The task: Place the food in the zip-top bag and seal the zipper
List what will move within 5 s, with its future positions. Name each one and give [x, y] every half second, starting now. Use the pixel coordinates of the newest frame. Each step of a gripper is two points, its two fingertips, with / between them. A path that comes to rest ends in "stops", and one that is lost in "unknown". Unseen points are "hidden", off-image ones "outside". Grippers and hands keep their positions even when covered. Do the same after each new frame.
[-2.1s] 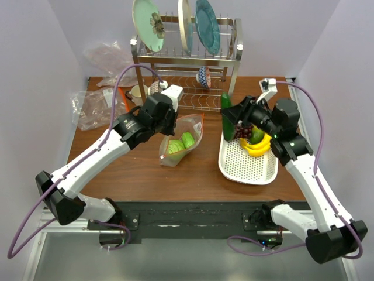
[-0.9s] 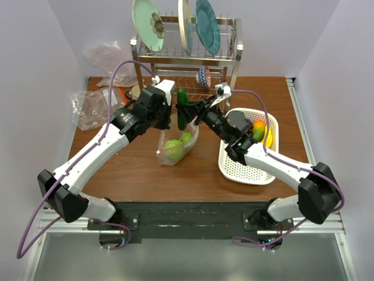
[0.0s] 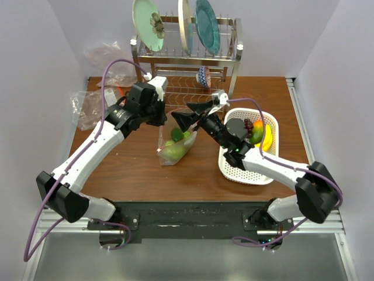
yellow banana bunch: [258, 142] [258, 142] [257, 145] [257, 145] [257, 145] [254, 143] [229, 126] [195, 117] [182, 119] [181, 124] [178, 128]
orange and green mango: [257, 132] hidden [257, 132] [257, 132] [258, 132] [262, 134] [264, 135] [264, 135] hidden [265, 135] [265, 135]
robot's right gripper: [172, 113]/[186, 104] [203, 112]/[220, 108] [242, 131]/[251, 133] [241, 137]/[252, 138] [241, 144]/[247, 144] [242, 133]/[244, 133] [220, 113]/[221, 113] [194, 99]/[194, 100] [183, 106]/[183, 107] [177, 110]/[177, 111] [171, 114]/[175, 116]

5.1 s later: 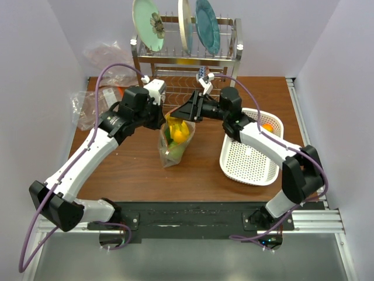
clear zip-top bag with orange zipper: [176, 139] [179, 140] [179, 139] [180, 134] [185, 133] [179, 140] [183, 142] stops
dark green cucumber: [170, 136] [171, 135] [171, 135] [175, 136] [185, 138] [171, 141] [177, 142] stops
yellow banana bunch: [178, 129] [182, 139] [182, 139] [182, 138] [186, 141] [181, 144] [186, 145] stops
orange and green mango: [265, 135] hidden hidden [265, 135] [265, 135] hidden hidden [265, 135] [265, 135] [266, 134] [258, 126]
round light green cabbage: [174, 152] [172, 153] [172, 153] [177, 153] [185, 150] [169, 158] [177, 160] stops
oblong light green gourd: [182, 145] hidden hidden [193, 140] [214, 130] hidden hidden hidden hidden hidden hidden
robot's right gripper: [171, 114]/[175, 116] [184, 117]/[192, 115] [197, 135]/[207, 133] [200, 135]/[200, 135] [199, 124]/[199, 124] [200, 132]/[200, 132] [217, 122]/[224, 121] [254, 136]/[262, 138] [264, 134]/[276, 139] [261, 132]/[273, 137] [265, 121]/[276, 126]

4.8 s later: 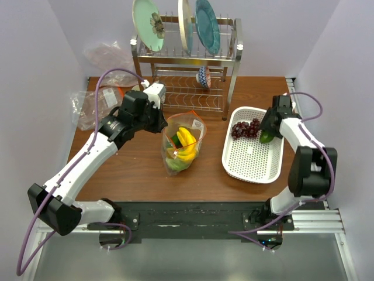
orange and green mango: [268, 132] [235, 113] [197, 113] [181, 123] [176, 138] stops
dark red grape bunch: [246, 129] [246, 129] [246, 129] hidden hidden [246, 129] [246, 129] [246, 129] [246, 129] [248, 124] [246, 112]
robot's right gripper: [264, 129]/[275, 134] [231, 113]/[243, 114] [194, 116]/[204, 112] [176, 127]/[189, 117] [185, 118]/[201, 110] [234, 113]/[254, 117] [241, 122]/[257, 132] [243, 121]/[258, 133] [245, 126]/[255, 136] [251, 123]/[254, 126] [248, 110]/[251, 112]

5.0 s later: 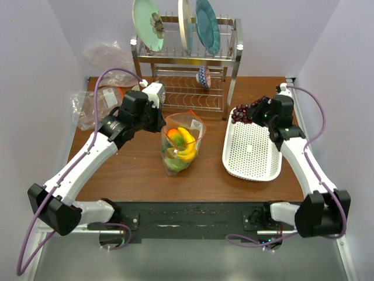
clear zip-top bag with orange zipper: [183, 142] [183, 142] [182, 142] [181, 144] [180, 145] [179, 145] [179, 145] [178, 145] [180, 139] [194, 136] [196, 135]
dark green cucumber: [174, 143] [174, 143] [174, 143] hidden hidden hidden hidden hidden hidden [183, 139] [182, 139]
yellow banana bunch: [185, 145] [185, 145] [185, 145] [183, 147] [182, 149] [182, 149] [182, 149] [182, 149] [185, 143] [198, 140] [197, 139]
orange and green mango: [176, 138] [176, 138] [176, 138] hidden hidden [173, 140] [173, 140] [173, 140] [175, 134] [190, 132] [189, 132]
dark red grape bunch: [247, 112] [226, 110] [200, 112] [181, 129] [176, 135] [177, 142] [177, 143] [178, 142] [180, 141] [201, 138] [203, 137]
round light green cabbage: [175, 161] [175, 161] [175, 161] [173, 161] [173, 162] [171, 162] [171, 162] [171, 162] [174, 156] [184, 151] [185, 150]
robot's left gripper: [165, 123]/[165, 123] [165, 123]/[165, 123] [165, 123]/[165, 123] [165, 123]/[165, 123] [164, 123]/[164, 123] [164, 124]/[164, 124] [164, 124]/[164, 124] [164, 124]/[164, 124] [169, 123]/[169, 123] [181, 126]/[188, 129] [175, 138]/[187, 153]
robot's right gripper: [248, 111]/[252, 113] [227, 110]/[231, 109] [198, 114]/[202, 112] [178, 132]/[181, 129] [174, 139]/[178, 136] [168, 143]/[182, 132] [191, 123]/[203, 118] [199, 135]/[202, 134] [198, 130]/[198, 130] [215, 125]/[215, 125] [214, 123]/[214, 123]

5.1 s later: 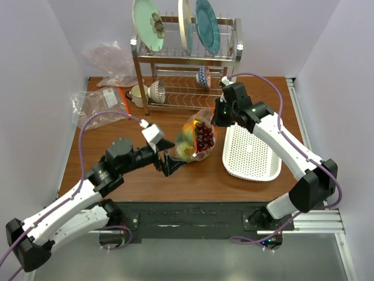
clear zip-top bag with orange zipper: [196, 135] [195, 135] [193, 135] [193, 135] [193, 135] [194, 135] [192, 141] [189, 146] stops
yellow banana bunch: [197, 139] [196, 139] [195, 139] [194, 139] [194, 139] [195, 139] [193, 146] [190, 152] stops
orange and green mango: [189, 132] [188, 132] [187, 133] [187, 133] [187, 133] [188, 132] [189, 136] [188, 140] [187, 142] hidden hidden
dark red grape bunch: [204, 137] [202, 137] [200, 136] [200, 136] [199, 136] [200, 136] [197, 141] [195, 146] [197, 149] stops
round light green cabbage: [185, 150] [184, 150] [183, 150] [183, 150] [182, 149] [183, 149] [180, 155] [178, 160] stops
robot's left gripper: [175, 144]/[186, 160] [179, 153]/[188, 166] [185, 156]/[192, 166] [184, 154]/[191, 162] [187, 156]/[189, 159] [190, 153]/[190, 153] [177, 151]/[177, 151] [174, 157]/[174, 157] [175, 157]/[175, 157] stops
robot's right gripper: [212, 122]/[212, 122] [210, 123]/[210, 123] [210, 122]/[210, 122] [210, 122]/[210, 122] [210, 121]/[210, 121] [210, 122]/[210, 122] [212, 125]/[222, 123] [190, 147]/[191, 133] [179, 160]/[175, 149] [177, 161]/[174, 153] [176, 157]/[175, 156]

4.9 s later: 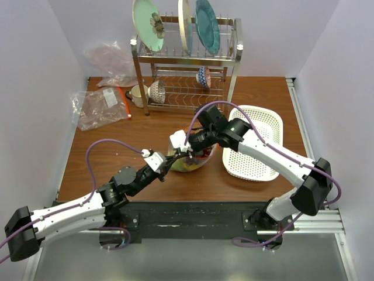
clear zip-top bag with orange zipper: [192, 148] [192, 148] [192, 148] [191, 149] [188, 151] [185, 153] [181, 156] [179, 155] [179, 150] [180, 146] [180, 145]
yellow banana bunch: [191, 155] [191, 155] [191, 155] [188, 156] [183, 158] [181, 159] [179, 161] [177, 160] [177, 154] [177, 150] [175, 148]
dark red grape bunch: [199, 150] [199, 150] [199, 150] [196, 152] [191, 153] [186, 152] [180, 150] [177, 146] [176, 139] [176, 135] [176, 134]
round light green cabbage: [178, 160] [179, 160] [178, 160] [175, 160] [170, 160] [168, 160] [166, 162] [165, 162] [164, 160] [164, 158] [162, 155]
oblong light green gourd: hidden hidden hidden hidden hidden hidden [188, 171] [186, 169] [185, 166] [185, 163] [183, 162]
robot's left gripper: [176, 156]/[177, 157] [176, 154]/[179, 158] [180, 157]/[180, 157] [174, 156]/[174, 156] [164, 152]/[164, 152] [156, 145]/[156, 145] [150, 140]/[150, 140] [149, 139]/[149, 139] [150, 130]/[150, 130] [153, 125]/[153, 125] [154, 124]/[154, 124]
robot's right gripper: [175, 157]/[175, 156] [176, 156]/[176, 156] [177, 157]/[177, 157] [175, 157]/[175, 156] [176, 153]/[176, 152] [187, 147]/[187, 147] [206, 145]/[206, 145] [220, 143]/[220, 142] [217, 137]/[218, 137] [214, 126]/[214, 126] [215, 128]/[215, 128]

